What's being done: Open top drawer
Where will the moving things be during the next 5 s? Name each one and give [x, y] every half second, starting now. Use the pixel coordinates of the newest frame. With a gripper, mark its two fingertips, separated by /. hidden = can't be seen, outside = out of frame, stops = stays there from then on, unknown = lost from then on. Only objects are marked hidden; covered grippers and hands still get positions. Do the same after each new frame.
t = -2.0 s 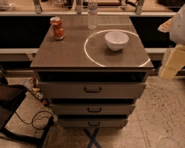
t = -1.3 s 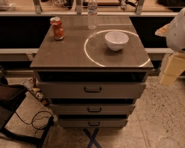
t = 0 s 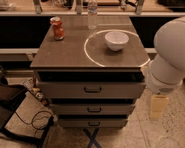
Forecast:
robot gripper with yellow fingers: [142, 69]/[154, 119] [130, 74]/[140, 121] [119, 79]/[125, 125] [112, 81]/[117, 124] [109, 82]/[114, 124] [105, 84]/[110, 124] [100, 86]/[105, 123] [98, 86]/[102, 123] [95, 86]/[100, 122] [94, 87]/[98, 122] [93, 88]/[97, 123]

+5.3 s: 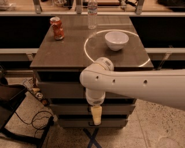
gray drawer with black handle: [92, 86] [92, 87] [92, 88] [92, 91] [92, 91] [92, 92] stops
robot gripper with yellow fingers: [93, 90]/[97, 124] [94, 92]/[96, 118] [95, 96]/[95, 109] [95, 102]/[95, 109] [95, 101]/[95, 108] [95, 103]/[96, 109] [96, 107]/[97, 112] [96, 106]/[96, 111] [99, 100]/[100, 103] [105, 86]/[106, 89] [110, 83]/[111, 86]

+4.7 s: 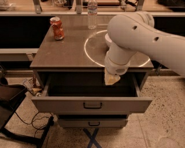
gray drawer with black handle: [92, 93] [92, 93] [92, 93] [92, 93] [92, 93] [92, 93] [92, 93] [92, 94] [92, 96] [92, 99] [92, 105]
robot gripper with yellow fingers: [107, 82]/[108, 84] [111, 84]/[112, 86] [114, 89]/[116, 91] [115, 92]/[116, 94] [116, 91]/[117, 93] [116, 90]/[117, 93] [116, 90]/[118, 93] [117, 94]/[118, 96] [117, 100]/[118, 102] [117, 107]/[118, 109] [116, 116]/[118, 119]

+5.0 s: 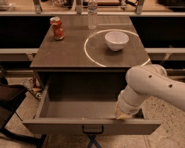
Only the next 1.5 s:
gray drawer with black handle: [92, 105] [92, 109] stops
robot gripper with yellow fingers: [116, 116]/[118, 119] [115, 125]/[117, 128] stops

